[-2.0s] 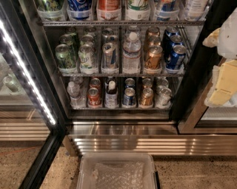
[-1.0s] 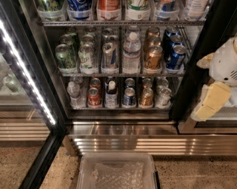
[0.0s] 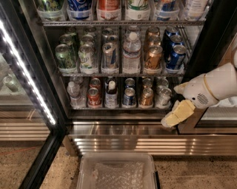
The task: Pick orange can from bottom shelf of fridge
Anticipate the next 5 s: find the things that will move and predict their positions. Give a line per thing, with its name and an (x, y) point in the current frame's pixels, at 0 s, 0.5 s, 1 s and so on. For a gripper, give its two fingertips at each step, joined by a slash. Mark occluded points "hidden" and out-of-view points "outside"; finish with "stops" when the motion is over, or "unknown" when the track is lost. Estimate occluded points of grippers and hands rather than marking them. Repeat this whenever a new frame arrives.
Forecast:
robot gripper: (163, 124)/(175, 89) (162, 129)/(175, 98) (158, 126)/(172, 103) (152, 122)/(167, 103) (148, 123)/(161, 104) (143, 123)/(155, 106) (137, 121)/(148, 108) (137, 125)/(149, 108) (136, 125)/(151, 104) (135, 124)/(151, 101) (136, 121)/(154, 98)

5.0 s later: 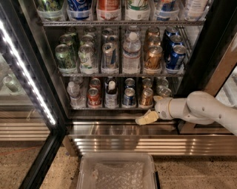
robot gripper: (136, 121)/(154, 98) (139, 120)/(157, 96) (139, 119)/(158, 96) (138, 121)/(157, 98) (138, 122)/(157, 99) (137, 124)/(156, 101) (137, 125)/(156, 102) (134, 119)/(154, 96) (130, 109)/(151, 86) (131, 110)/(152, 87) (132, 108)/(153, 89)

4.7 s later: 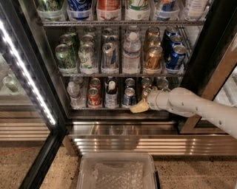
orange can: (147, 97) (146, 97) (146, 97) (145, 97) (145, 97) (144, 96) (143, 92) (145, 89) (149, 90) (150, 91) (153, 94)
orange can: (146, 87) (145, 87) (145, 87) (145, 87) (145, 87) (144, 87) (144, 90) (145, 94) (146, 96) stops
robot gripper: (131, 110)/(153, 87) (133, 107)/(152, 89) (136, 104)/(152, 91) (137, 102)/(151, 92) (138, 101)/(150, 92) (137, 99)/(149, 90) (136, 95)/(149, 86) (137, 91)/(151, 82) (141, 91)/(154, 82) (143, 92)/(156, 83) (147, 95)/(159, 85)

